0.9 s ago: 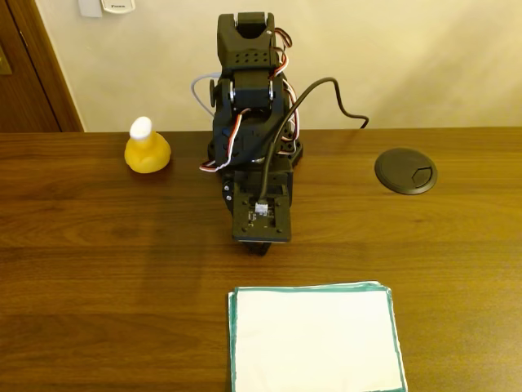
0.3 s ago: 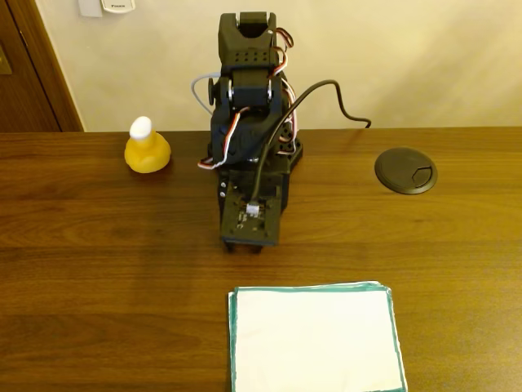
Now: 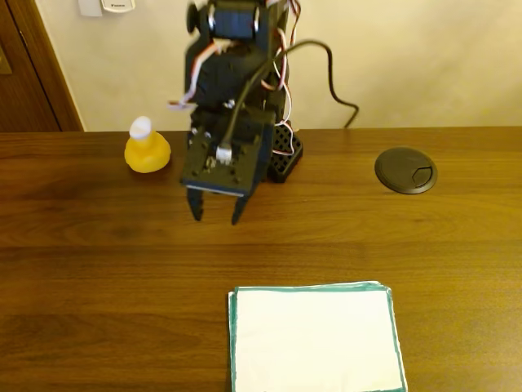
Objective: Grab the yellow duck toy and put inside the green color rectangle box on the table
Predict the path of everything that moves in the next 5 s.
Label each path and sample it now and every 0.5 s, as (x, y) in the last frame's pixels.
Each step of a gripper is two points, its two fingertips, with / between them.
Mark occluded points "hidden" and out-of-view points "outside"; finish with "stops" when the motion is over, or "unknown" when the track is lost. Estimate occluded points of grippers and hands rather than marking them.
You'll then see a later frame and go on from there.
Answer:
yellow rubber duck toy: (147, 149) (147, 149) (147, 149) (153, 155) (163, 156) (175, 155) (184, 156) (182, 158) (178, 173) (174, 173) (270, 254)
gripper: (236, 227)/(213, 223) (114, 176)/(86, 147) (138, 152)/(132, 122) (154, 180)/(149, 150) (153, 181)/(148, 161) (172, 188)/(172, 164) (155, 186)/(151, 162) (157, 164)/(157, 140) (172, 182)/(173, 175) (126, 173)/(123, 167) (318, 268)/(308, 270)

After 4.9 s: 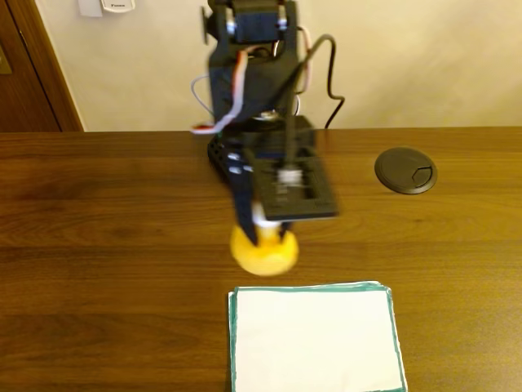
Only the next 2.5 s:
yellow rubber duck toy: (264, 243) (295, 296) (314, 327) stops
gripper: (282, 246)/(271, 246) (344, 325)/(334, 327) (340, 315)/(286, 328) (284, 245)/(279, 245) (249, 245)/(248, 245) (265, 246)/(264, 246)

